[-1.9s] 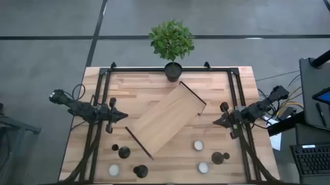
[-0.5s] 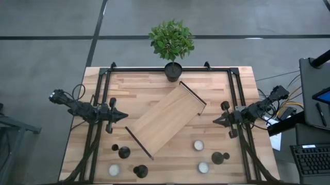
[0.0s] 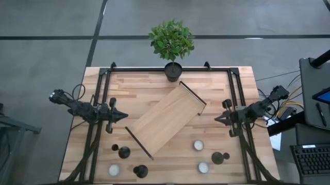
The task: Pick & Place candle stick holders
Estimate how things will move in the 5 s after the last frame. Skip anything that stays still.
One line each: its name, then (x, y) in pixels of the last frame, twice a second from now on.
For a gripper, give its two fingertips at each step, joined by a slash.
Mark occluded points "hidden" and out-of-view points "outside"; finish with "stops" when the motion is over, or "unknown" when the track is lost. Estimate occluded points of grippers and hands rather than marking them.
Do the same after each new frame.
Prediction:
robot's right gripper: (214, 119)/(214, 119) (220, 121)/(220, 121) (206, 134)/(204, 128) (211, 145)/(214, 136) (224, 164)/(229, 155) (225, 170)/(229, 162) (221, 164)/(225, 157) (222, 161)/(226, 155) (220, 160)/(225, 153) (220, 158)/(223, 155) (219, 156)/(220, 155)

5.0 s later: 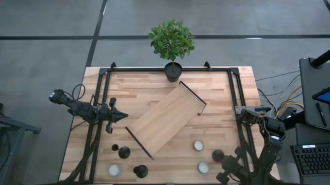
black candlestick holder: (221, 156) (208, 146) (200, 114) (188, 93) (181, 87) stops
robot's right gripper: (219, 156)/(220, 155) (210, 144)/(210, 143) (201, 110)/(202, 110) (189, 90)/(189, 90) (182, 84)/(182, 83) (178, 85)/(179, 84) (178, 85)/(178, 85) (178, 85)/(179, 85) (179, 88)/(181, 85) (182, 93)/(185, 89) (183, 108)/(185, 103)

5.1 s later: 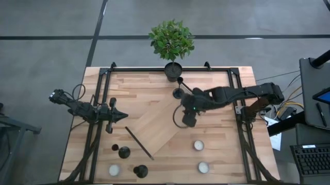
robot's right gripper: (183, 111)/(185, 107) (181, 130)/(182, 125) (187, 140)/(187, 137) (195, 148)/(196, 146) (199, 143)/(199, 143) (207, 135)/(207, 135) (213, 124)/(213, 124) (215, 121)/(215, 121) stops

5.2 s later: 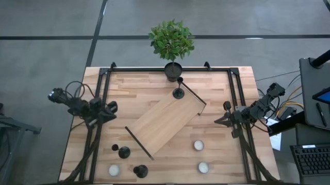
black candlestick holder: (121, 151) (121, 151) (121, 151) (121, 151) (121, 151) (121, 151) (121, 151) (121, 151) (121, 151) (121, 154) (119, 165)
robot's left gripper: (119, 120)/(119, 120) (125, 129)/(123, 131) (132, 135)/(127, 141) (120, 137)/(118, 145) (107, 151)/(108, 157) (108, 152)/(110, 158) (113, 149)/(115, 156) (118, 147)/(120, 153) (119, 147)/(121, 151) (120, 151)/(120, 151) (118, 166)/(118, 166)

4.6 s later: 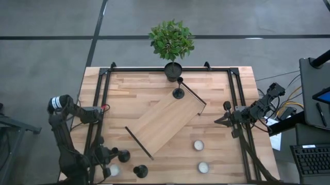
black candlestick holder: (121, 155) (119, 167) (131, 153) (143, 141) (156, 128) (172, 113) (184, 101) (186, 97) stops
robot's left gripper: (120, 153)/(120, 153) (117, 167)/(117, 168) (130, 153)/(130, 153) (141, 133)/(141, 134) (157, 124)/(157, 125) (174, 103)/(174, 103) (184, 95)/(184, 95) (187, 90)/(187, 90) (187, 90)/(187, 91) (186, 90)/(188, 93) (180, 100)/(181, 104)

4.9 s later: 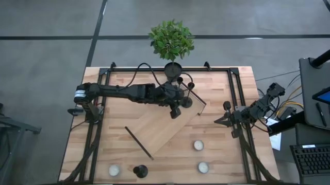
robot's left gripper: (182, 98)/(183, 102) (172, 118)/(172, 121) (148, 157)/(147, 162) (135, 167)/(135, 172) (133, 169)/(133, 173) (131, 171)/(131, 175) (134, 166)/(134, 172) (138, 164)/(137, 171) (139, 167)/(138, 174) (140, 166)/(140, 171) (140, 168)/(140, 169)

